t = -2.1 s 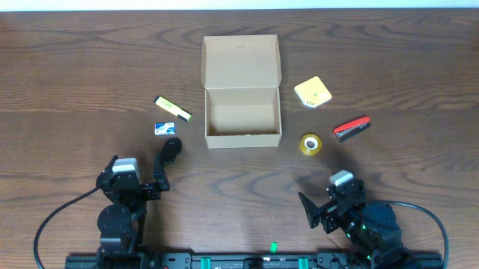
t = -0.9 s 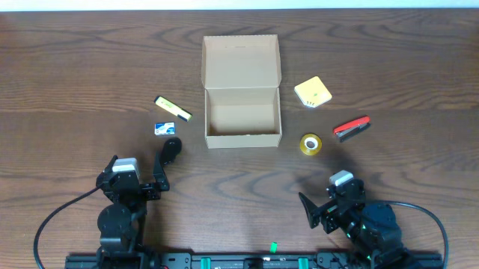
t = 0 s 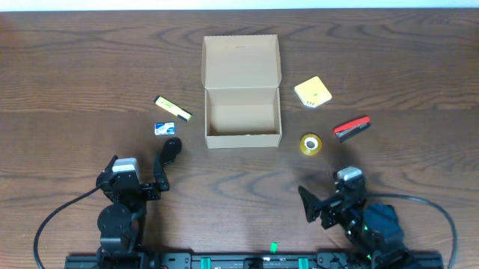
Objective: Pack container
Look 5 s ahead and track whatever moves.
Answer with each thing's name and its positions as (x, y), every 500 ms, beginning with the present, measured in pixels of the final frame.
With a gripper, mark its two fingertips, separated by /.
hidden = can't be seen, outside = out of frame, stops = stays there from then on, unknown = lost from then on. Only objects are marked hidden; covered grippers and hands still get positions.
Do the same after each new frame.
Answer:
yellow notepad: (313, 92) (313, 92) (313, 92) (313, 92) (313, 92) (313, 92) (313, 92) (311, 94) (311, 95) (312, 92) (309, 74)
robot's right gripper: (301, 189)/(333, 175) (299, 178)/(322, 175) (295, 163)/(326, 159) (302, 105)/(337, 99) (300, 94)/(331, 80) (299, 96)/(328, 82) (296, 94)/(324, 81) (292, 98)/(319, 86) (296, 97)/(318, 88) (297, 97)/(320, 91) (304, 67)/(333, 62)

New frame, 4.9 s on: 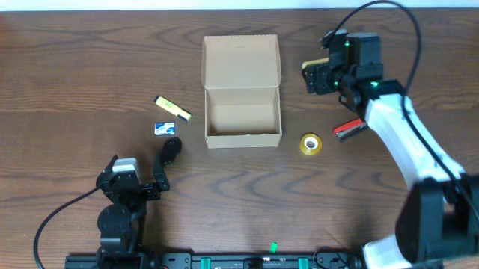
yellow notepad: (320, 72) (268, 81) hidden hidden hidden hidden hidden hidden (227, 120) stops
robot's right gripper: (304, 72)/(332, 66) (251, 81)/(280, 75) (208, 112)/(236, 105) (212, 114)/(239, 110) (212, 113)/(239, 111) (212, 113)/(240, 111) (211, 114)/(240, 112) (210, 114)/(240, 112) (222, 103)/(253, 97) (260, 90)/(292, 77) (305, 89)/(328, 100)

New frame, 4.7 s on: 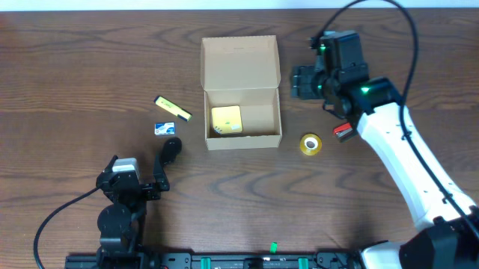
red and black stapler: (352, 129) (352, 129) (352, 129) (352, 129) (352, 129) (352, 129) (352, 129) (352, 129) (351, 126) (338, 104) (313, 62)
robot's right gripper: (289, 76)/(318, 75) (310, 99)/(330, 114) (351, 127)/(368, 152) (356, 113)/(373, 138) (348, 114)/(365, 138) (344, 116)/(361, 138) (348, 115)/(364, 136) (346, 112)/(363, 133) (347, 118)/(357, 130) (344, 115)/(347, 119) (316, 52)/(321, 55)

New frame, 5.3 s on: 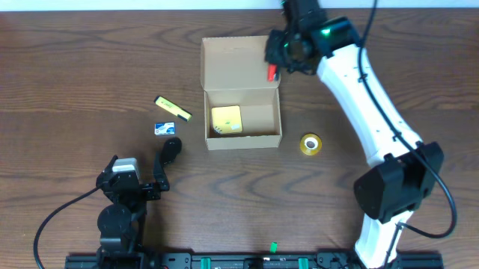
red and black stapler: (275, 64) (259, 95) (261, 111) (261, 118) (262, 122) (265, 121) (267, 122) (268, 124) stops
robot's right gripper: (269, 55)/(276, 57) (258, 91)/(266, 93) (257, 104)/(264, 103) (256, 111)/(263, 111) (259, 117)/(265, 117) (264, 116)/(271, 116) (261, 115)/(274, 115) (256, 109)/(269, 109) (248, 112)/(248, 112) (253, 122)/(253, 122) (250, 114)/(250, 114)

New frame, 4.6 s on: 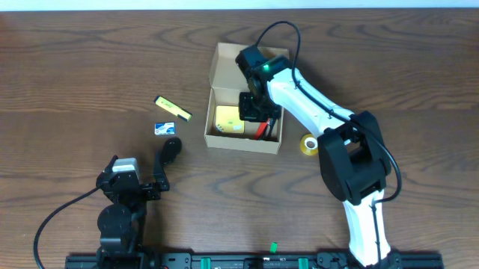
robot's right gripper: (252, 120)/(252, 120) (250, 118)/(250, 118) (248, 126)/(248, 126) (251, 125)/(251, 125) (257, 129)/(257, 129) (251, 116)/(251, 116) (287, 90)/(287, 90) (293, 119)/(293, 119) (317, 146)/(317, 146) (308, 147)/(329, 155) (305, 134)/(329, 147)

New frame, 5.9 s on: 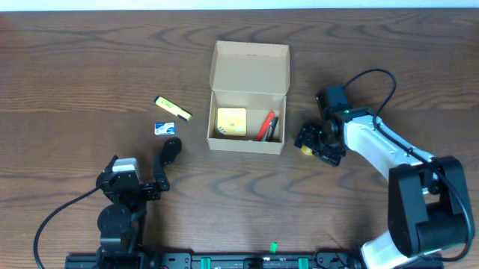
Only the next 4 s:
yellow tape roll: (311, 144) (311, 144) (311, 143) (312, 145) (314, 135) hidden (256, 104) (256, 109) (256, 113)
robot's right gripper: (299, 145)/(322, 157) (302, 139)/(323, 151) (302, 142)/(321, 151) (304, 144)/(320, 152) (302, 96)/(320, 102) (259, 82)/(278, 88) (242, 120)/(261, 124) (248, 119)/(266, 120) (247, 119)/(265, 120)

